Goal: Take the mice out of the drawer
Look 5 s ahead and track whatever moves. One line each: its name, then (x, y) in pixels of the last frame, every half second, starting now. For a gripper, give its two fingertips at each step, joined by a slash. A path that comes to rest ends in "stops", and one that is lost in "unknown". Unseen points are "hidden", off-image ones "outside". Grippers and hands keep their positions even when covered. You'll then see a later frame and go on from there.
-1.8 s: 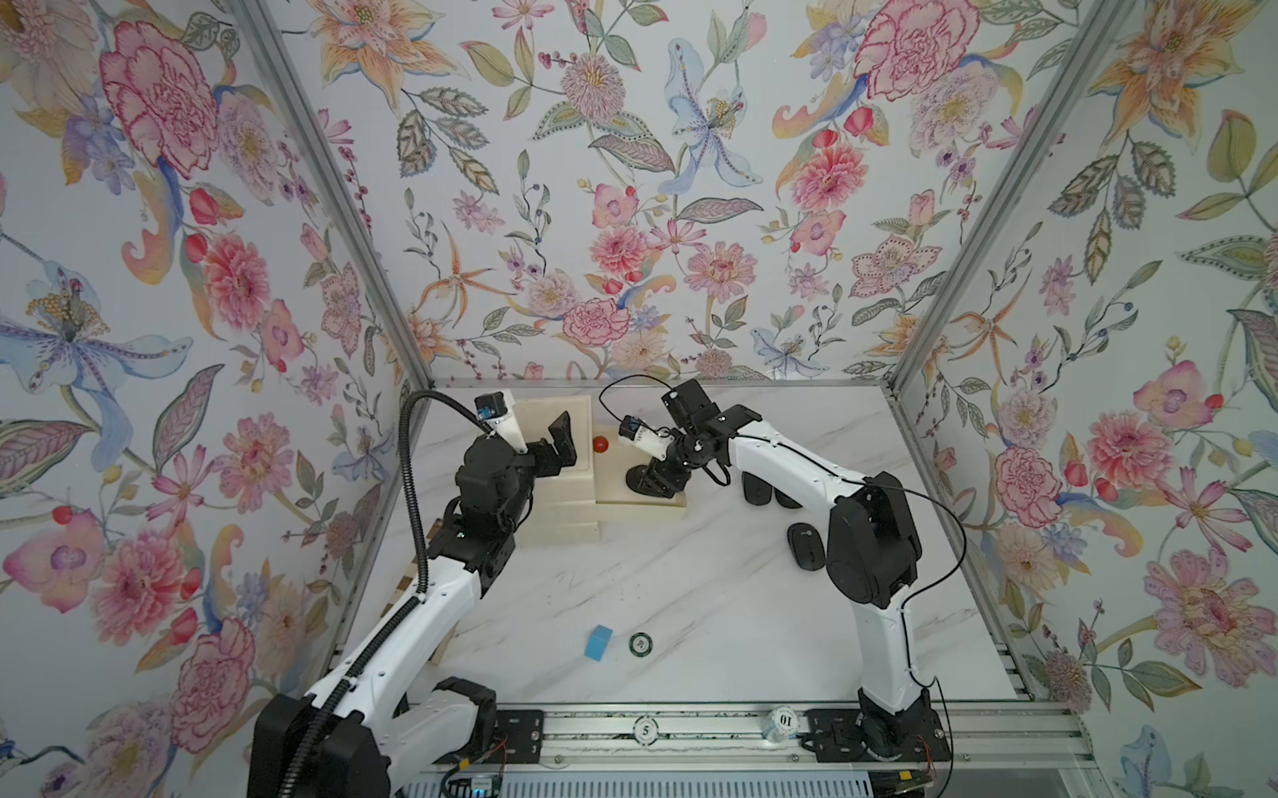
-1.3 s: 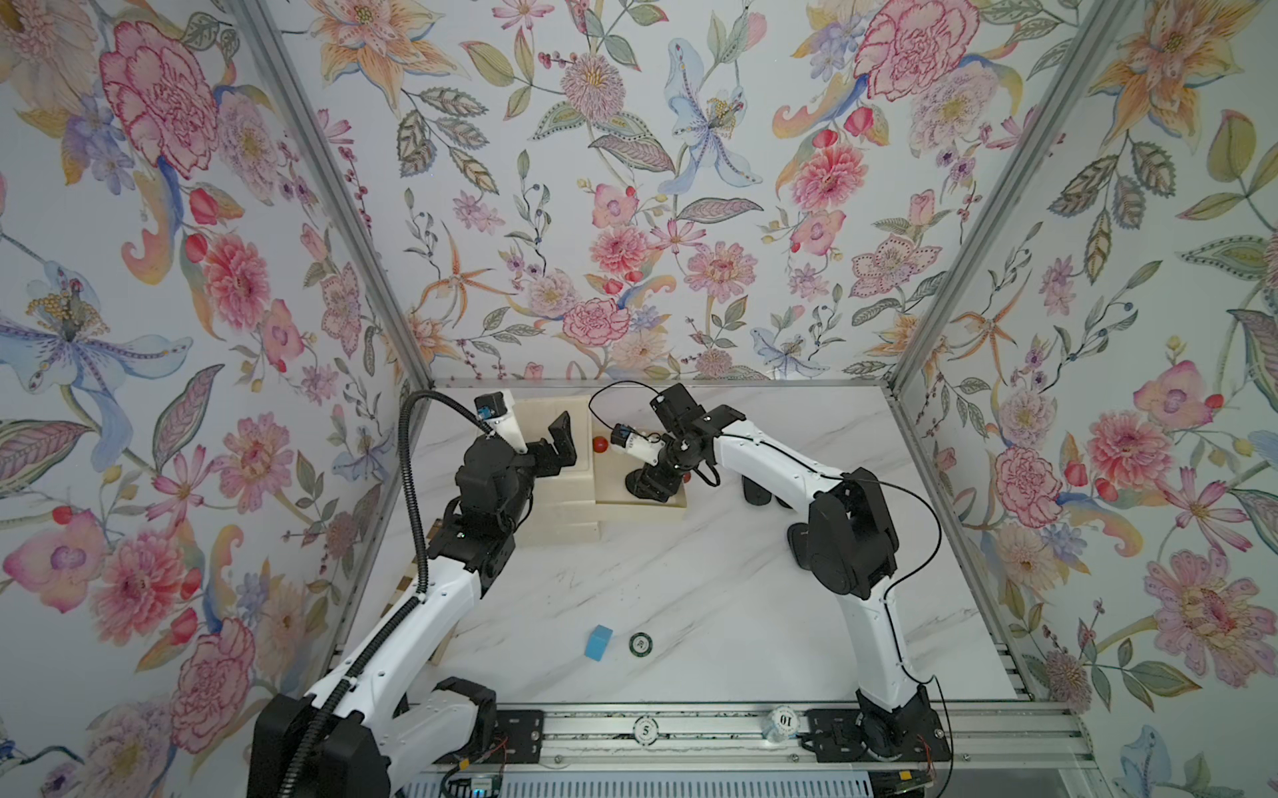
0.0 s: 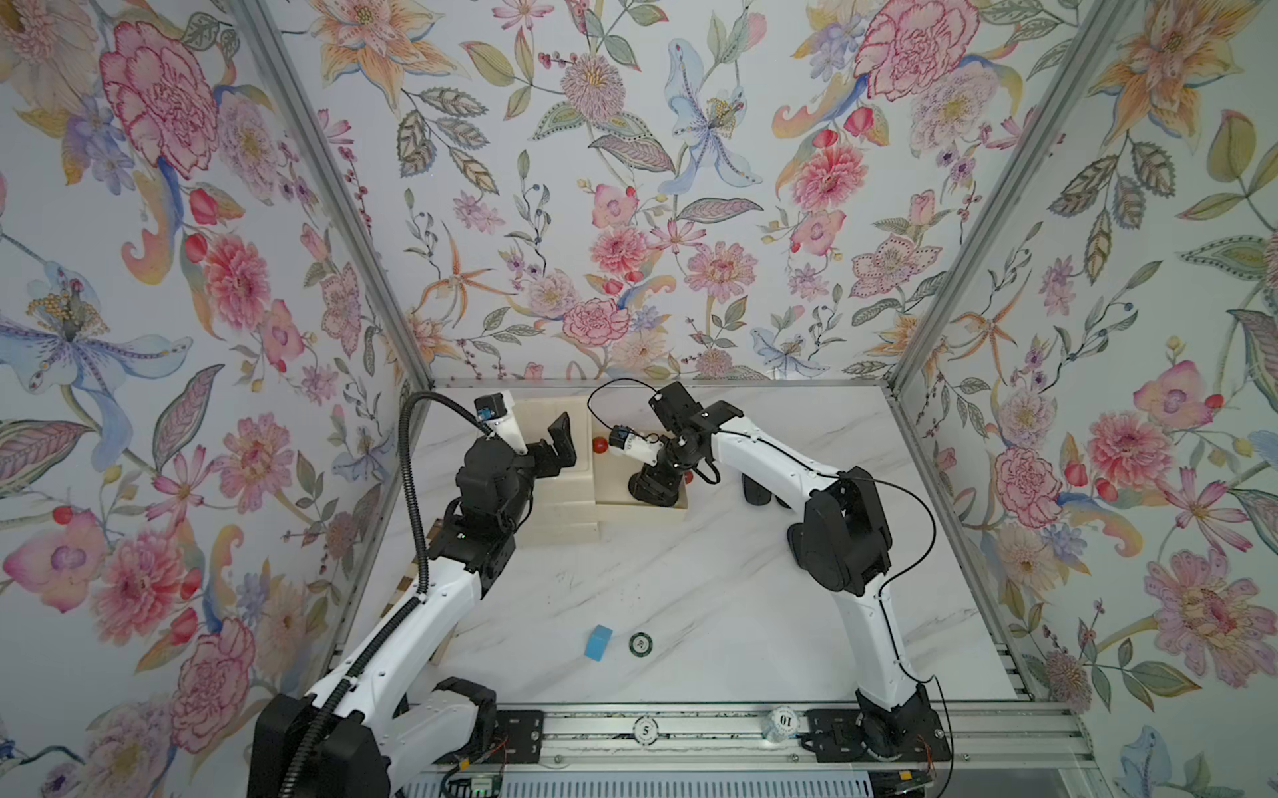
black computer mouse: (651, 489) (665, 462) (739, 479) (762, 540) stops
cream drawer with red knob: (637, 467) (637, 467) (637, 467) (637, 467) (637, 467) (637, 467) (637, 467) (626, 468) (600, 470) (574, 472) (562, 473)
robot's left gripper: (514, 424)/(567, 416) (510, 424)/(564, 416) (514, 423)/(567, 416) (518, 423)/(570, 417) (516, 424)/(569, 419) (514, 420)/(568, 414) (425, 413)/(482, 395) (452, 435)/(502, 421) (472, 442)/(518, 430) (495, 439)/(540, 432) (495, 441)/(540, 433)
robot's right gripper: (637, 496)/(646, 474) (635, 457)/(648, 436) (724, 481)/(751, 471) (744, 531)/(772, 528) (750, 534)/(779, 533) (742, 520)/(782, 520) (702, 463)/(746, 455) (684, 475)/(723, 462) (676, 483)/(715, 469) (619, 491)/(653, 472) (608, 497)/(642, 479)

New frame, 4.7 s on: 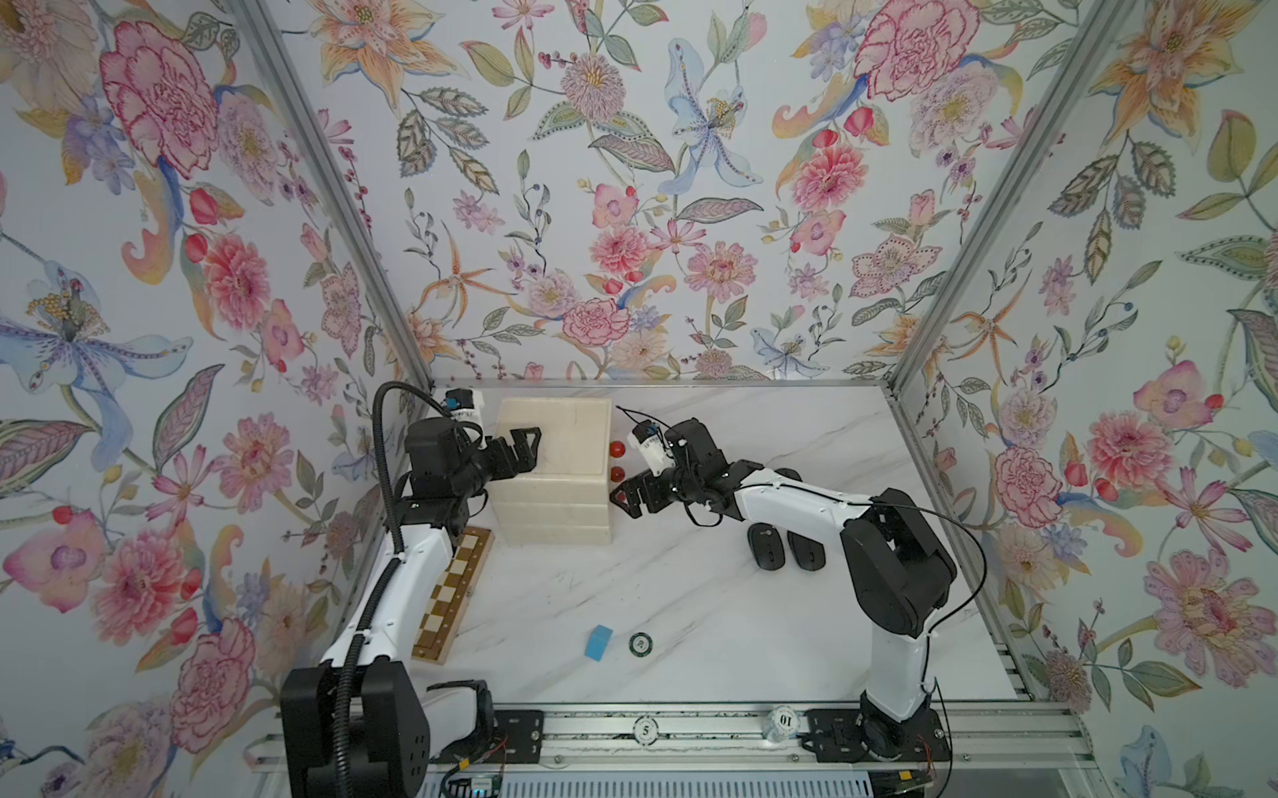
robot's left gripper: (496, 439)/(541, 432) (492, 444)/(537, 434) (470, 426)/(524, 415) (534, 403)/(593, 406) (536, 418)/(592, 416) (535, 430)/(590, 425) stops
robot's right gripper: (610, 498)/(644, 479) (606, 494)/(640, 477) (633, 475)/(664, 464) (648, 456)/(675, 459) (635, 484)/(653, 490) (615, 498)/(629, 503) (616, 499)/(629, 504) (612, 502)/(625, 508) (607, 503)/(617, 508) stops

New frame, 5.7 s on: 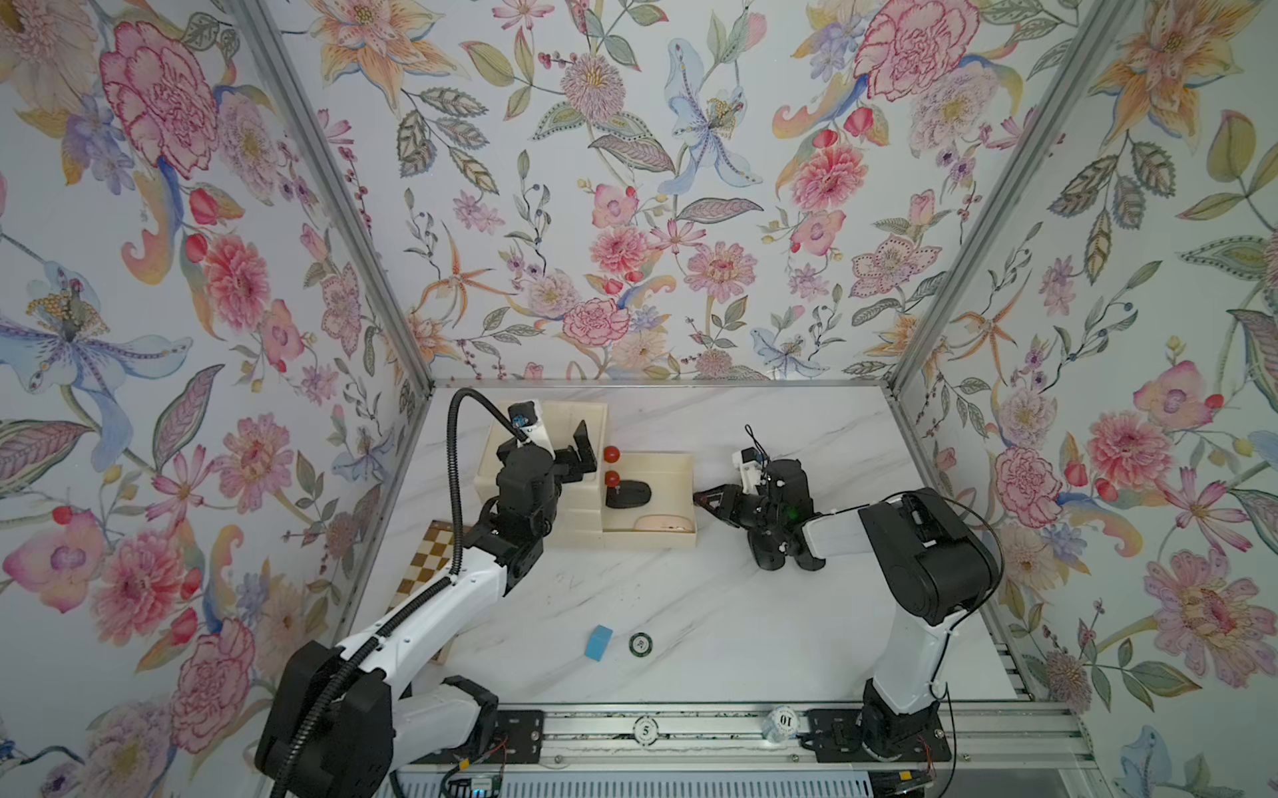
black computer mouse: (627, 493) (641, 487) (638, 485) (637, 485) (637, 485) (638, 487) (649, 483) (684, 467) (772, 555) (804, 605) (812, 607)
robot's right gripper: (696, 498)/(703, 501) (709, 497)/(725, 503) (682, 472)/(706, 466) (648, 482)/(668, 457) (635, 499)/(650, 469) (632, 501)/(643, 477) (636, 496)/(648, 477) (666, 466)/(687, 452) (761, 555)/(790, 552) (794, 612)/(826, 617) (798, 614)/(829, 622)

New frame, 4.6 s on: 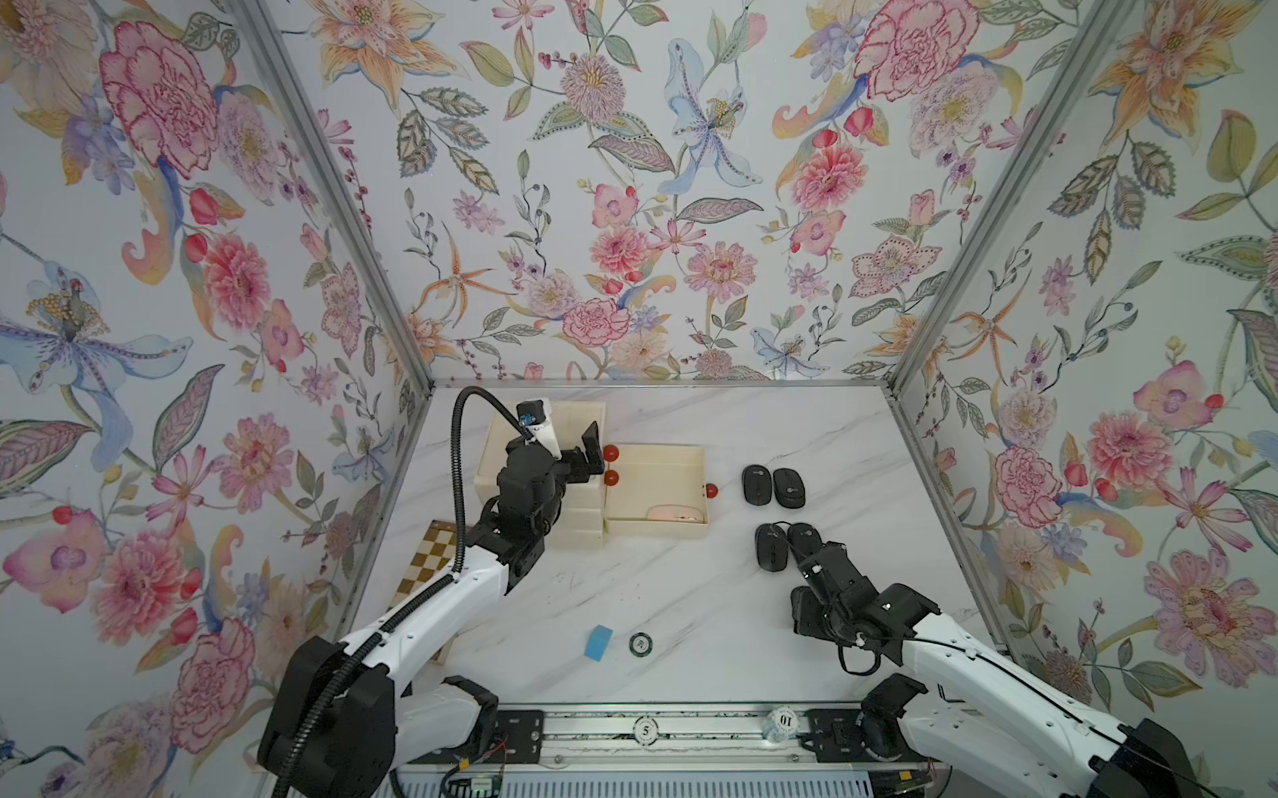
robot's left gripper: (543, 429)/(596, 425) (535, 431)/(590, 425) (532, 432)/(587, 426) (531, 425)/(587, 422) (518, 423)/(576, 418) (517, 424)/(575, 418) (507, 425)/(566, 416) stops
robot's right gripper: (797, 614)/(828, 620) (798, 613)/(829, 621) (785, 590)/(829, 598) (684, 490)/(712, 468) (650, 492)/(666, 470) (665, 519)/(676, 496) (658, 544)/(667, 520) (666, 533)/(681, 510) (665, 516)/(687, 493) (664, 518)/(696, 502) (669, 529)/(698, 515)

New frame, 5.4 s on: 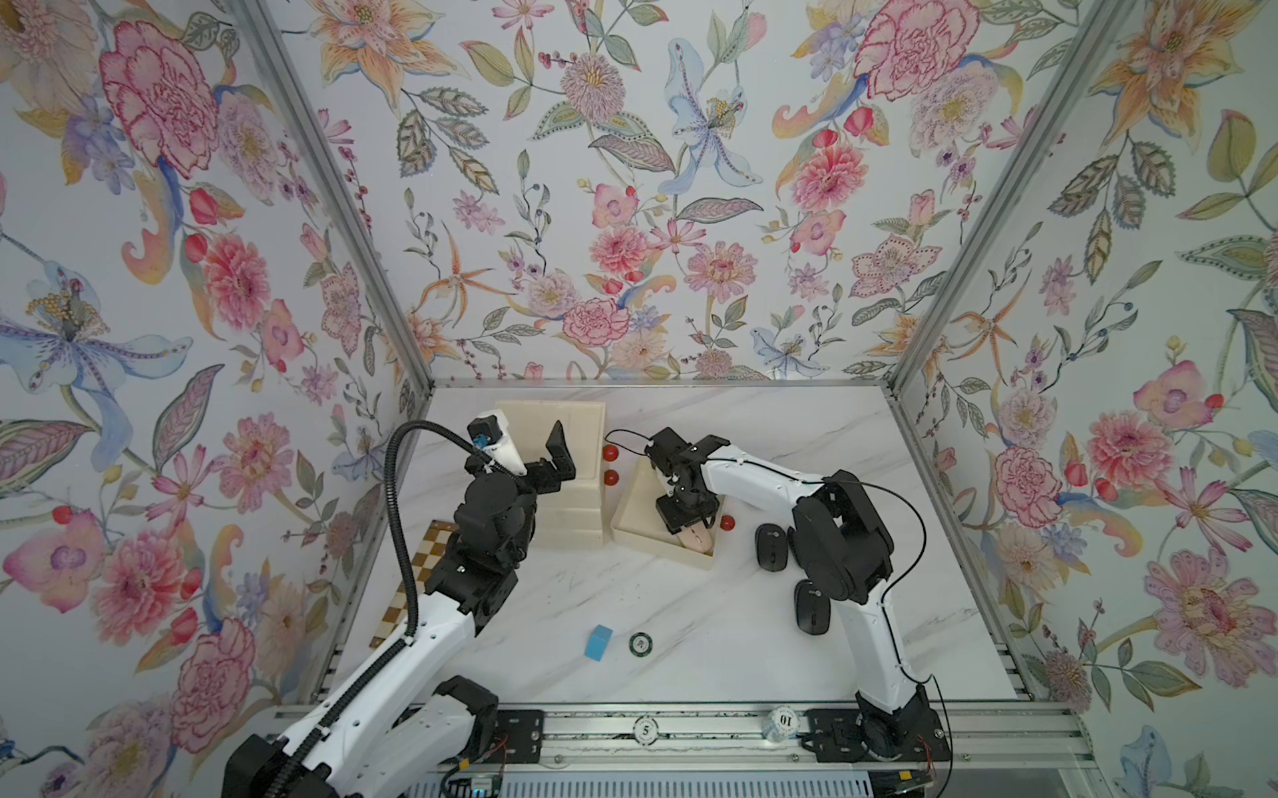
pink computer mouse: (695, 531) (722, 538) (758, 585) (774, 612) stops
robot's left gripper: (502, 434)/(560, 424) (504, 436)/(562, 427) (511, 434)/(568, 427) (510, 438)/(566, 430) (509, 437)/(566, 430) (509, 437)/(566, 430) (509, 437)/(566, 430) (511, 439)/(567, 431) (506, 441)/(563, 433) (488, 446)/(546, 434) (441, 444)/(504, 428)
robot's right gripper: (670, 528)/(693, 516) (684, 489)/(711, 480) (741, 578)/(771, 576) (758, 592)/(789, 595) (755, 596)/(785, 598) (750, 593)/(786, 597) (746, 578)/(787, 584) (738, 517)/(779, 524) (710, 502)/(738, 506) (713, 508)/(724, 509) (720, 497)/(723, 497)

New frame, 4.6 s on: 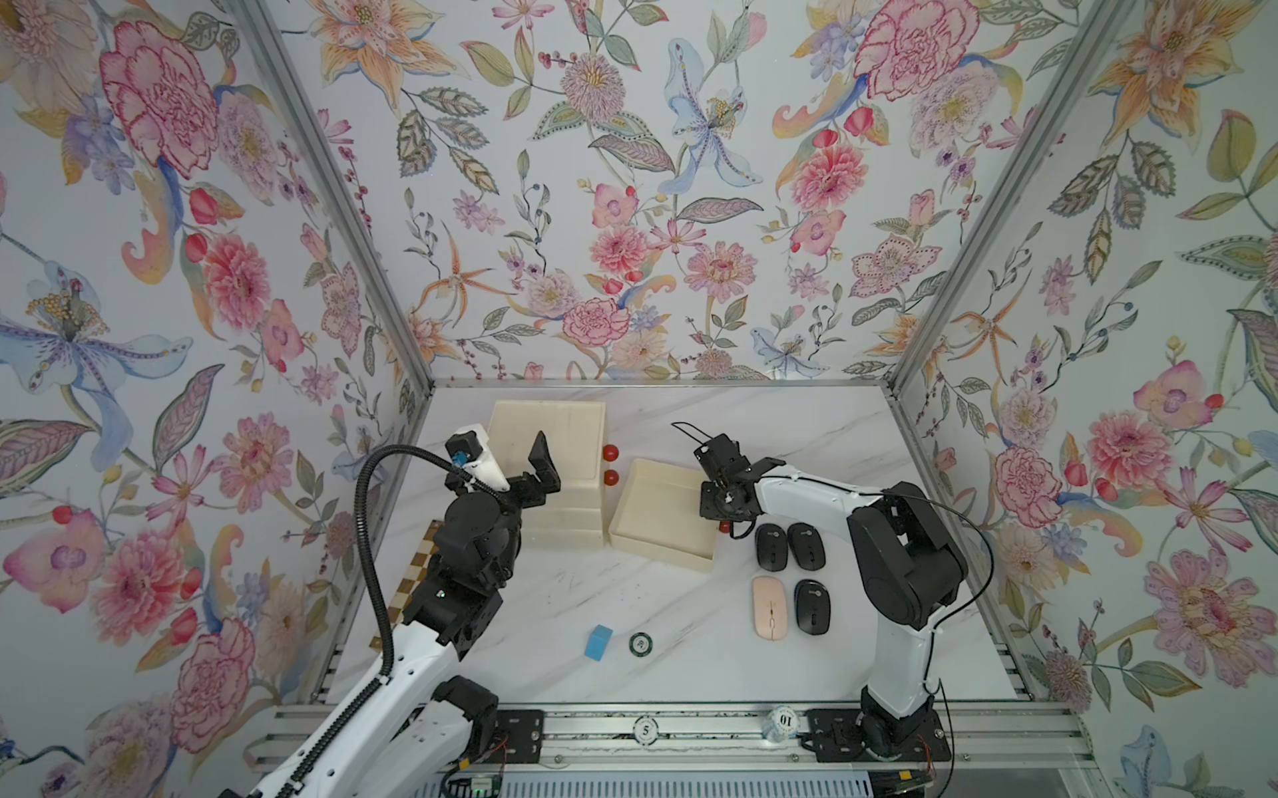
cream drawer with red knob: (667, 515) (673, 507) (675, 500) (672, 496) (666, 495) (657, 500) (637, 501) (631, 501) (631, 501) (609, 501) (576, 499)
robot's left gripper: (482, 447)/(541, 435) (448, 444)/(510, 432) (458, 447)/(515, 441) (482, 441)/(535, 440) (483, 443)/(536, 442) (488, 440)/(541, 441) (490, 439)/(542, 442) (488, 442)/(541, 444) (460, 437)/(510, 430) (484, 449)/(528, 443) (491, 449)/(533, 443)
robot's right gripper: (715, 507)/(724, 508) (721, 495)/(722, 495) (721, 490)/(723, 490) (715, 485)/(716, 485) (714, 487)/(715, 487) (700, 488)/(701, 488) (678, 484)/(685, 485) (672, 473)/(705, 474) (698, 497)/(743, 495) (667, 508)/(710, 499) (623, 521)/(660, 511)

